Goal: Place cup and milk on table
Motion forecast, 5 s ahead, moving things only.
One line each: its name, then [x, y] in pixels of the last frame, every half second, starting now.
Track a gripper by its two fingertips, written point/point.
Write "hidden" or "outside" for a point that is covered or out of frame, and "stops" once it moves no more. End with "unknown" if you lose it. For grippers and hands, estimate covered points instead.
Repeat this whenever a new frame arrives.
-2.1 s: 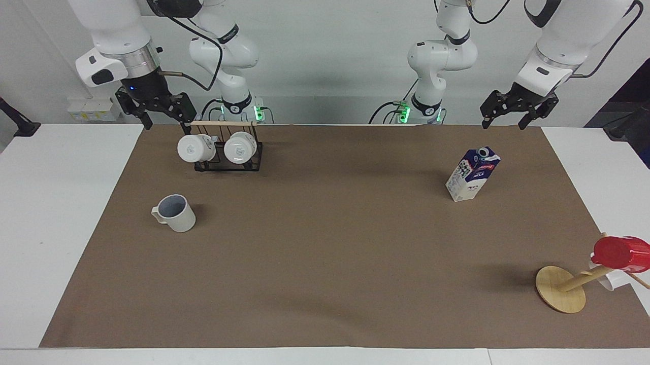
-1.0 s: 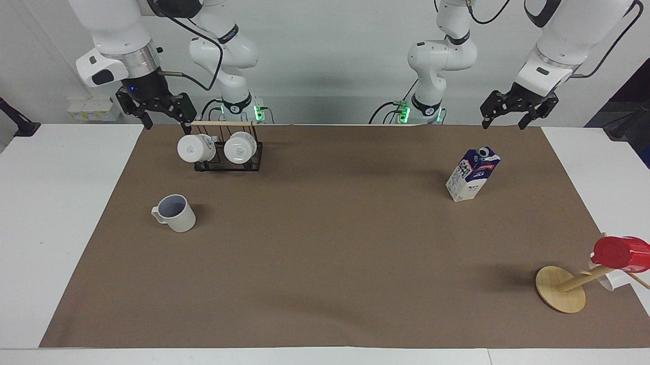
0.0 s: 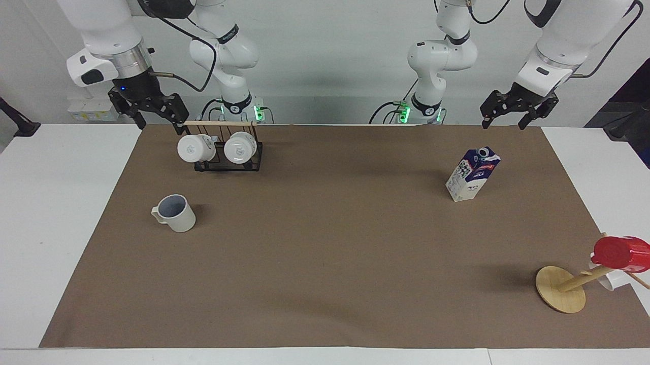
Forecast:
white mug: [175, 213] [175, 213] [175, 213] [175, 213] [175, 213] [175, 213] [175, 213] [178, 213] [194, 209] [232, 201] [278, 187]
robot's right gripper: [142, 127]/[177, 133] [136, 133]/[172, 139] [138, 158]/[173, 164] [152, 192]/[184, 195] [169, 208]/[198, 210] [176, 211]/[204, 212] [188, 214]/[198, 214] [192, 214]/[194, 214] [211, 205]/[213, 205] [267, 194]/[269, 194] [307, 184]/[309, 184]

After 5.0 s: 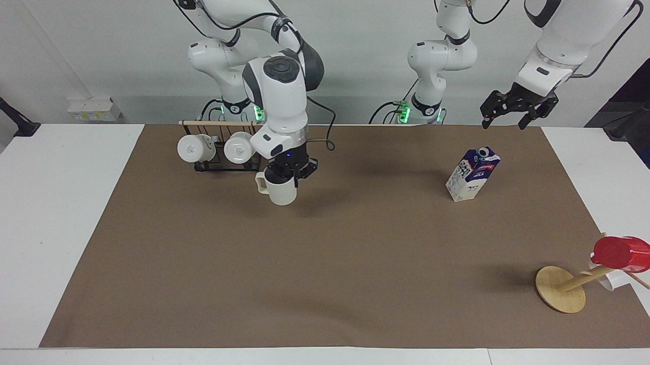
white mug: [278, 187] [314, 188] [316, 191] stops
blue and white milk carton: [472, 174] [472, 174] [472, 174] [472, 174] [472, 174] [472, 174] [472, 174] [474, 175] [475, 175] [454, 173] [395, 170]
robot's left gripper: [487, 126]/[520, 126] [485, 126]/[519, 126] [480, 131]/[513, 132] [471, 151]/[501, 150] [478, 152]/[507, 150] [473, 160]/[501, 158] [469, 164]/[496, 163] [475, 166]/[490, 165] [476, 162]/[489, 161] [443, 162]/[456, 161] [391, 157]/[404, 156]
robot's right gripper: [307, 184]/[309, 184] [330, 189]/[331, 189] [331, 197]/[332, 197] [328, 197]/[331, 198] [321, 195]/[340, 197] [294, 180]/[325, 184] [221, 167]/[255, 173] [163, 161]/[196, 168] [161, 149]/[194, 156] [157, 138]/[192, 144] [154, 121]/[190, 127]

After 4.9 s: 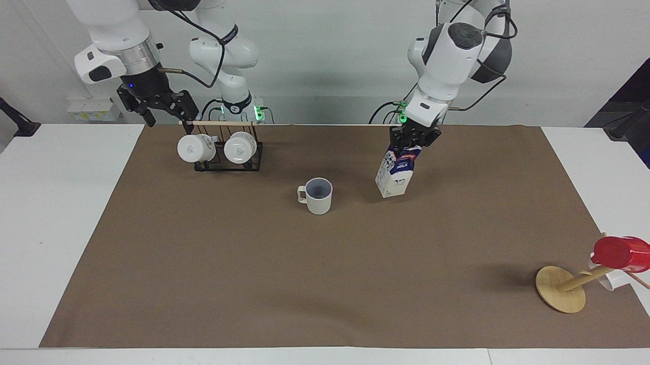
blue and white milk carton: [397, 169] [379, 176] [376, 185] stops
robot's left gripper: [399, 157]/[412, 156] [374, 168]/[386, 167] [373, 175]/[385, 174] [371, 175]/[388, 174] [366, 168]/[395, 168] [393, 141]/[425, 141] [438, 136]/[472, 138] [457, 136]/[490, 137] [467, 137]/[500, 137] [480, 138]/[513, 137] [481, 138]/[514, 138]
robot's right gripper: [155, 123]/[190, 129] [154, 131]/[188, 137] [155, 131]/[189, 137] [155, 131]/[189, 137] [155, 131]/[189, 137] [155, 131]/[189, 137] [155, 131]/[189, 137] [154, 131]/[189, 137] [142, 130]/[175, 138] stops

